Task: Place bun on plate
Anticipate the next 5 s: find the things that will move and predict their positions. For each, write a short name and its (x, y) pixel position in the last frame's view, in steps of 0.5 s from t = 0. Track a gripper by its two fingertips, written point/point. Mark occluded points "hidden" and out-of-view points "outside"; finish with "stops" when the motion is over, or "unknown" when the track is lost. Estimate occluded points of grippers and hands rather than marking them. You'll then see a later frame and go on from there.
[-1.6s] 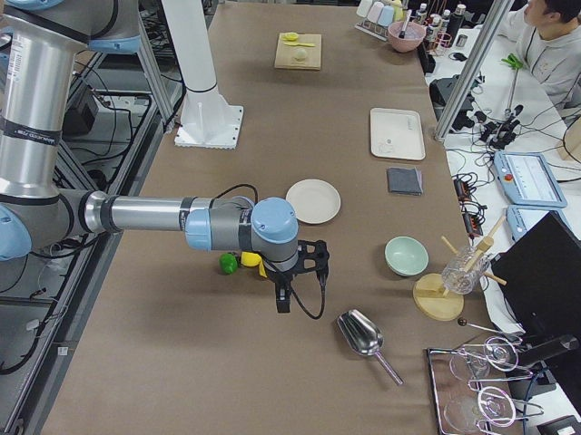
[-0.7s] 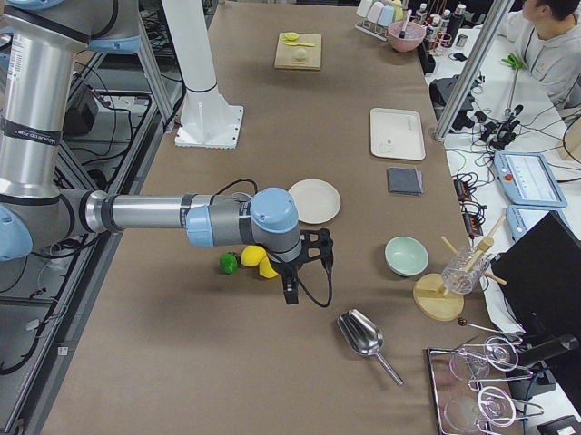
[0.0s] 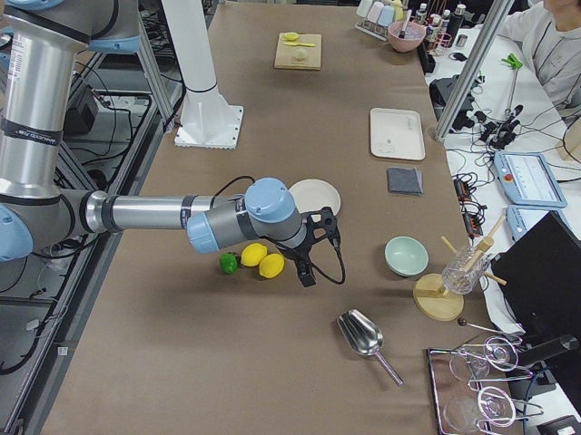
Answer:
round cream plate: (313, 201) (313, 201) (313, 201) (313, 201) (311, 200) (309, 198) (314, 174) (313, 148) (307, 122) (305, 117) (303, 118)
robot's left gripper: outside outside/(329, 3) (336, 6)/(329, 9) stops
robot's right gripper: (304, 249)/(312, 279) (307, 232)/(308, 261) (309, 223)/(307, 248) (316, 216)/(313, 236) (311, 217)/(308, 231) (305, 219)/(304, 220) (307, 196)/(307, 198) (310, 162)/(309, 163) (302, 135)/(301, 136) (297, 126)/(297, 128) (308, 117)/(301, 132)

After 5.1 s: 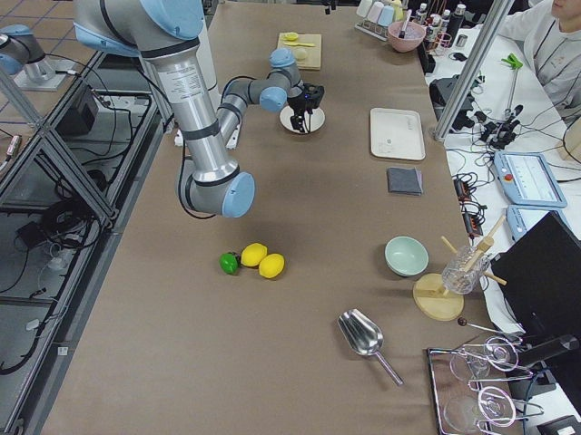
small pale bun: (300, 54) (300, 54) (300, 54) (300, 54) (300, 54) (304, 58) (303, 78) (301, 103) (300, 110) (299, 114) (299, 118)
robot's left gripper: (333, 10)/(328, 15) (318, 30)/(314, 36) (306, 45)/(303, 52) (304, 50)/(302, 56) (303, 54)/(302, 57) (306, 58)/(305, 61) (312, 75)/(312, 76) (304, 104)/(303, 106) (301, 117)/(301, 119) (303, 110)/(301, 116) (311, 78)/(309, 86)
robot's right gripper: (311, 117)/(304, 133) (332, 129)/(327, 147) (341, 151)/(340, 172) (341, 158)/(341, 180) (342, 158)/(342, 181) (343, 160)/(343, 183) (336, 185)/(337, 210) (316, 235)/(320, 264) (305, 252)/(309, 282) (301, 254)/(304, 285) (297, 257)/(299, 289)

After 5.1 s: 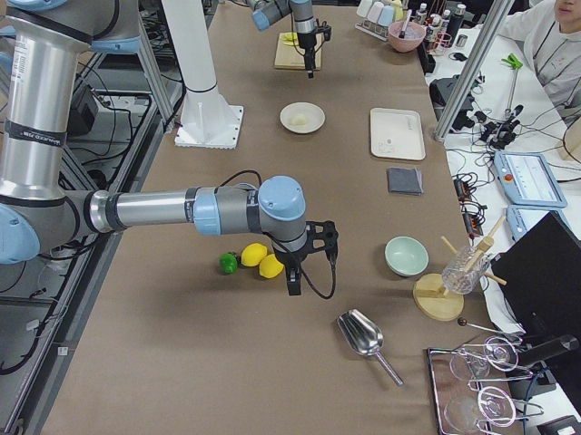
robot's left gripper: (314, 70)/(311, 79) (337, 21)/(331, 31) outside outside outside outside outside stops
robot's right gripper: (295, 258)/(297, 290) (285, 266)/(285, 298) (280, 273)/(280, 306) (279, 275)/(279, 308) stops

